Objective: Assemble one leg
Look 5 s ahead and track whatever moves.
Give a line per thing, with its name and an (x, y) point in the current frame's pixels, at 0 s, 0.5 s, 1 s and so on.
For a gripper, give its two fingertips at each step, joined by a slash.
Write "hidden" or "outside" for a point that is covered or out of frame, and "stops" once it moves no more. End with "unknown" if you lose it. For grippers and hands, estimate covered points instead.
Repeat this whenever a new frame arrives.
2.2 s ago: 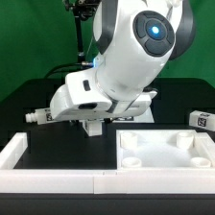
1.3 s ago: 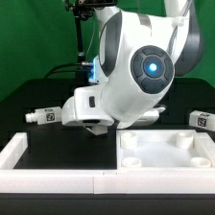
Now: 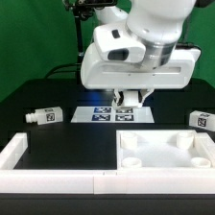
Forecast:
white table leg with markers: (127, 100) (147, 91) (171, 85) (181, 94) (185, 100) (191, 109) (197, 119) (202, 129) (206, 135) (205, 135) (205, 137)
gripper: (120, 99)/(134, 99) (151, 88)/(166, 88) (163, 74)/(180, 74) (182, 80)/(200, 80) (179, 86)/(197, 86) (185, 96)/(202, 96) (195, 109)/(211, 108) (206, 122)/outside (200, 120)/outside (198, 122)/(213, 121) (200, 124)/outside

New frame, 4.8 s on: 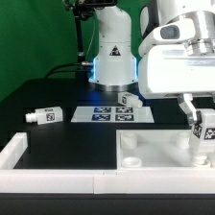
white table leg with markers: (205, 135) (205, 140) (203, 140) (202, 140) (201, 140) (201, 140) (202, 140) stops
gripper: (200, 122)/outside (199, 128)/(213, 127) (195, 129)/outside (185, 130)/outside (177, 130)/outside (181, 133)/outside (190, 131)/(209, 132) (196, 131)/(212, 134) (199, 131)/(209, 135) (192, 133)/outside (186, 136)/outside

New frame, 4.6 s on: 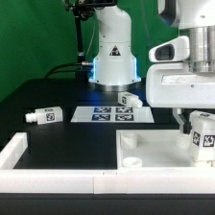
gripper: (191, 133)/outside (186, 136)/outside (196, 135)/(213, 136) (192, 136)/(208, 139) (191, 136)/(201, 140) (185, 131)/outside (186, 134)/outside (195, 134)/outside (197, 133)/(213, 137) (207, 133)/outside (191, 130)/outside

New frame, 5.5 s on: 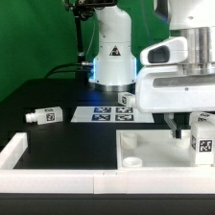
gripper: (184, 133)/outside (187, 142)/outside (191, 141)/(210, 142) (187, 138)/(199, 143) (190, 136)/(195, 142) (180, 135)/(212, 145) (183, 137)/outside (185, 136)/outside (193, 136)/(210, 135) (195, 135)/(213, 137) (199, 134)/(213, 139)

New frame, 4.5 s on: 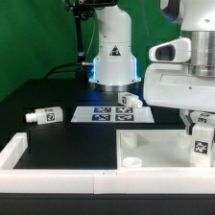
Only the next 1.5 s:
gripper: (195, 135)/(213, 137) (199, 134)/(213, 139) (203, 134)/(213, 139) (206, 134)/(209, 141)

